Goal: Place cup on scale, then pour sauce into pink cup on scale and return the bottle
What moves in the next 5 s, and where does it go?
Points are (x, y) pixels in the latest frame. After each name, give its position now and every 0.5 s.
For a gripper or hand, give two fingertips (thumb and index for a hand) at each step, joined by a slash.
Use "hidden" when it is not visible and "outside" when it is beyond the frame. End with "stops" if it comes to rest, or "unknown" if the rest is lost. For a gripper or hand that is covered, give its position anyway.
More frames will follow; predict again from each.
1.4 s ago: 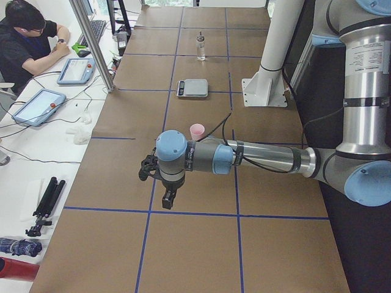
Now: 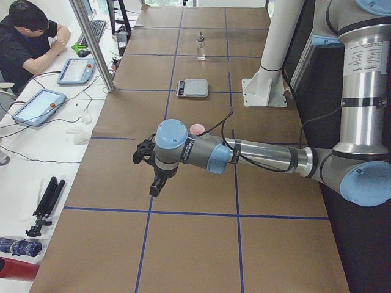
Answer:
pink cup: (197, 132) (197, 132) (197, 132) (197, 132) (197, 132) (196, 132) (195, 132) (194, 124) (191, 104) (189, 85) (190, 82)
robot's left gripper: (144, 180)/(159, 164) (130, 157)/(148, 144) (150, 146)/(162, 131) (171, 145)/(176, 132) (187, 140)/(189, 129) (193, 137)/(195, 127) (193, 139)/(194, 132) (193, 133)/(194, 133) (188, 116)/(188, 115) (187, 86)/(188, 86) (191, 81)/(191, 81)

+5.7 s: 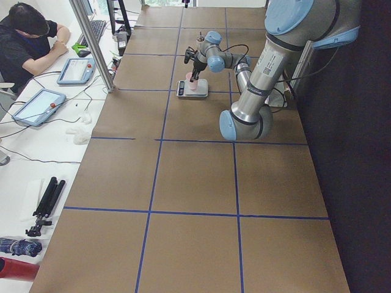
robot's left gripper: (191, 82)/(191, 81) (191, 83)/(193, 75) (189, 79)/(193, 68) (167, 97)/(177, 88) (136, 159)/(151, 147) (134, 187)/(151, 172) (137, 187)/(153, 171) (154, 199)/(167, 182) (168, 210)/(179, 190) stops
robot's right gripper: (184, 8)/(181, 3) (184, 7)/(181, 3) (184, 8)/(181, 4) (186, 13)/(184, 9) (193, 23)/(192, 19) (203, 36)/(202, 30) (207, 37)/(206, 31) (202, 42)/(202, 36) (201, 44)/(201, 38) (199, 48)/(199, 41) (199, 50)/(198, 43)

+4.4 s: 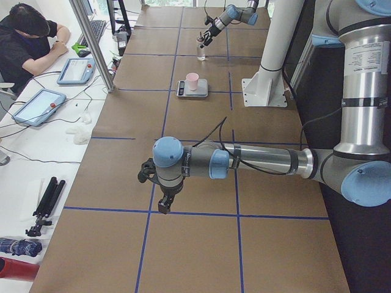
clear glass sauce bottle: (201, 48) (201, 48) (201, 48) (199, 46) (197, 44) (194, 44) (189, 46) (185, 48) (185, 51) (185, 55) (184, 54)
robot's left gripper: (168, 209)/(179, 189) (168, 209)/(179, 189) (168, 209)/(179, 189) (168, 209)/(179, 189) (170, 213)/(181, 192) (176, 221)/(185, 199) stops
robot's right gripper: (199, 47)/(199, 41) (199, 50)/(198, 43) (198, 52)/(198, 46) (197, 52)/(197, 47) (196, 49)/(195, 44) (190, 48)/(188, 42) (183, 48)/(181, 41) (182, 55)/(179, 46) (183, 63)/(181, 53) (183, 61)/(180, 52) (181, 57)/(179, 49)

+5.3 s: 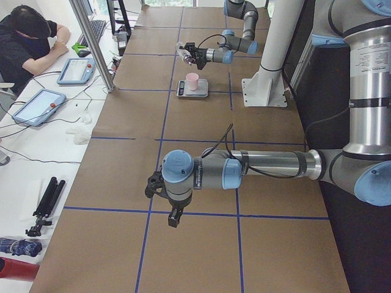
hand on the left: (60, 43)/(65, 45) (60, 43)/(65, 45) (60, 43)/(65, 45) (60, 43)/(65, 45) (60, 43)/(65, 45) (60, 43)/(65, 45) (60, 43)/(65, 45) (60, 42)/(66, 45) (60, 41)/(66, 44) (60, 40)/(66, 43) (59, 36)/(64, 36)

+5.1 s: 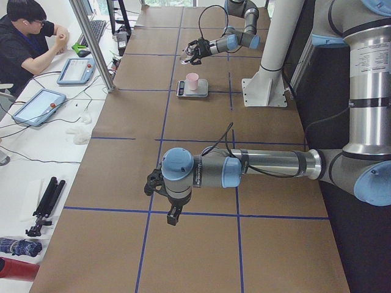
clear glass sauce bottle: (186, 55) (188, 52) (190, 49) (194, 48) (197, 45) (198, 46) stops
robot's right gripper: (183, 61)/(182, 52) (183, 57)/(182, 49) (186, 54)/(186, 47) (190, 52)/(191, 47) (193, 49)/(194, 44) (194, 51)/(195, 46) (195, 52)/(195, 46) stops

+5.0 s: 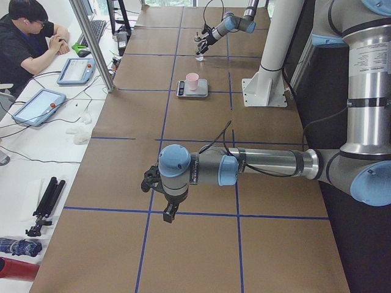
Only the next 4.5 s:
robot's right gripper: (196, 53)/(197, 46) (201, 56)/(201, 49) (208, 54)/(207, 46) (210, 46)/(209, 39) (203, 37)/(201, 30) (200, 19)/(197, 14) (195, 12)/(193, 7) (191, 2)/outside (197, 2)/outside (195, 3)/outside

